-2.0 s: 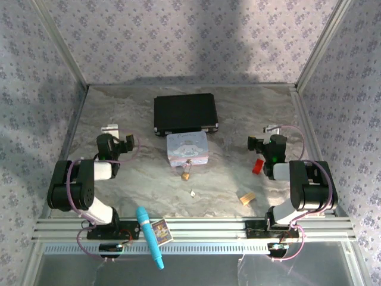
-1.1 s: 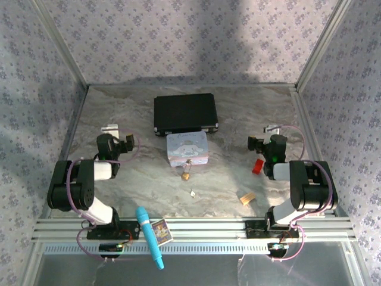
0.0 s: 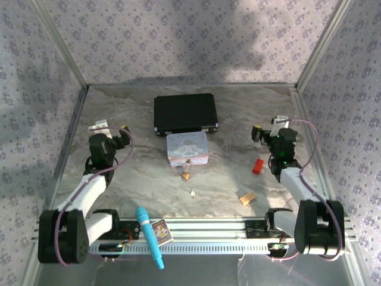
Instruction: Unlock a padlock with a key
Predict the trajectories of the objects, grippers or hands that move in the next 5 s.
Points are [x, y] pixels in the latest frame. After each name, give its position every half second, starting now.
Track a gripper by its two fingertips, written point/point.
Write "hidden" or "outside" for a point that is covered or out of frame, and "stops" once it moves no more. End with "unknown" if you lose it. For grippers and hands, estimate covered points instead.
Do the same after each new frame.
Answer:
small silver key: [192, 193] [192, 193] hidden hidden hidden [192, 193] [191, 189] hidden hidden [184, 166] [181, 165]
robot's left gripper: [102, 129]/[123, 123] [138, 144]/[153, 135] [171, 169]/[186, 163] [169, 174]/[182, 167] [168, 175]/[181, 168] [166, 173]/[178, 167] [170, 176]/[178, 170] [176, 175]/[181, 169] [182, 171]/[182, 171] [179, 165]/[179, 165] [182, 159]/[182, 159]
robot's right gripper: [259, 125]/[280, 127] [230, 138]/[249, 137] [198, 180]/[210, 176] [191, 197]/[198, 195] [190, 194]/[195, 192] [193, 193]/[195, 193] [196, 191]/[196, 191] [186, 181]/[187, 181] [184, 177]/[184, 177] [186, 164]/[196, 165] [182, 164]/[184, 164]

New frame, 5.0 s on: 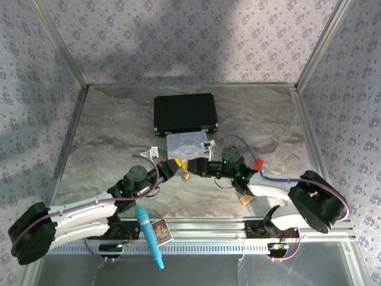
small silver key: [181, 165] [181, 165] [189, 168] [199, 172] [202, 174] [201, 175] [199, 176] [197, 177] stops
robot's left gripper: [182, 158]/[182, 158] [181, 157]/[181, 157] [168, 159]/[179, 153] [178, 166]/[190, 165] [189, 169]/[199, 169] [192, 170]/[196, 170] [193, 169]/[195, 169] [191, 167]/[192, 166] stops
robot's right gripper: [182, 165]/[185, 165] [183, 165]/[183, 165] [189, 167]/[189, 167] [203, 174]/[203, 174] [209, 176]/[209, 176] [209, 177]/[209, 177] [203, 178]/[203, 178] [197, 178]/[197, 178] stops

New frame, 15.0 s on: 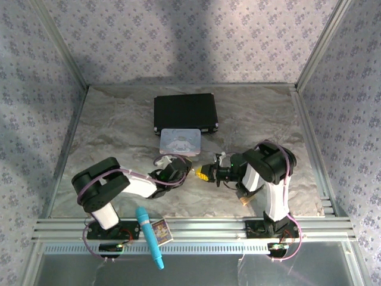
pale blue cartoon tin box: [180, 144] [180, 144] [180, 143] [181, 142] [181, 142] [182, 142] [185, 143] [189, 147] stops
small silver key: [193, 170] [193, 169] [193, 169] [195, 168] [195, 168] [196, 166] [197, 167] [200, 175] stops
robot's left gripper: [193, 162]/[193, 160] [193, 162]/[193, 160] [193, 161]/[193, 159] [194, 160]/[195, 159] [194, 160]/[195, 158] [196, 160]/[197, 159] [198, 161]/[199, 160] [200, 166]/[201, 165] stops
robot's right gripper: [196, 171]/[196, 171] [196, 171]/[196, 171] [197, 170]/[197, 170] [198, 169]/[198, 169] [198, 169]/[198, 169] [199, 167]/[199, 167] [199, 166]/[199, 166] [201, 164]/[203, 167] [204, 168]/[210, 171] [205, 176]/[213, 170] [198, 180]/[203, 174]

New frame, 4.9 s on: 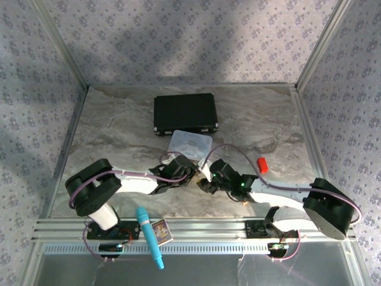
pale blue cartoon tin box: [190, 149] [190, 150] [190, 150] [190, 151] [188, 150] [180, 149] [178, 148] [178, 148] [179, 149] stops
brass padlock: [193, 172] [193, 172] [195, 172] [193, 175] [190, 177] [183, 180] hidden hidden hidden hidden hidden
small silver key: [198, 177] hidden [200, 176] [197, 179] [193, 182] [185, 185] hidden hidden hidden hidden hidden
robot's left gripper: [199, 168]/[200, 166] [199, 169]/[200, 167] [200, 168]/[200, 166] [199, 170]/[200, 169] [197, 172]/[198, 171] [188, 173]/[190, 173] [182, 175]/[186, 175] [184, 179]/[189, 180] [175, 174]/[195, 176] [154, 169]/[174, 163] [151, 173]/[169, 165]
robot's right gripper: [199, 180]/[204, 173] [198, 178]/[199, 177] [199, 177]/[199, 177] [206, 169]/[212, 167] [206, 156]/[216, 157] [201, 146]/[210, 147] [199, 146]/[209, 147] [199, 146]/[208, 147] [201, 147]/[218, 149] [187, 168]/[202, 164] [179, 178]/[190, 175]

